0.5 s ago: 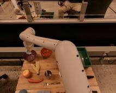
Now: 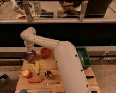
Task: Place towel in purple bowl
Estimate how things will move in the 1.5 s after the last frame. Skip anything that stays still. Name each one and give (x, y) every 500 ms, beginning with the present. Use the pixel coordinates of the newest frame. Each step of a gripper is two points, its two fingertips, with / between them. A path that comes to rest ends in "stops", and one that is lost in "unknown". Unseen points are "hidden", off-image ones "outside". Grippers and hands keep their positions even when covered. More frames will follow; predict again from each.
small light blue towel: (29, 51) (29, 52) (30, 55) (30, 56)
robot's right gripper: (30, 51)/(27, 49) (33, 52)/(23, 47) (33, 52)/(22, 47) (32, 52)/(22, 47)

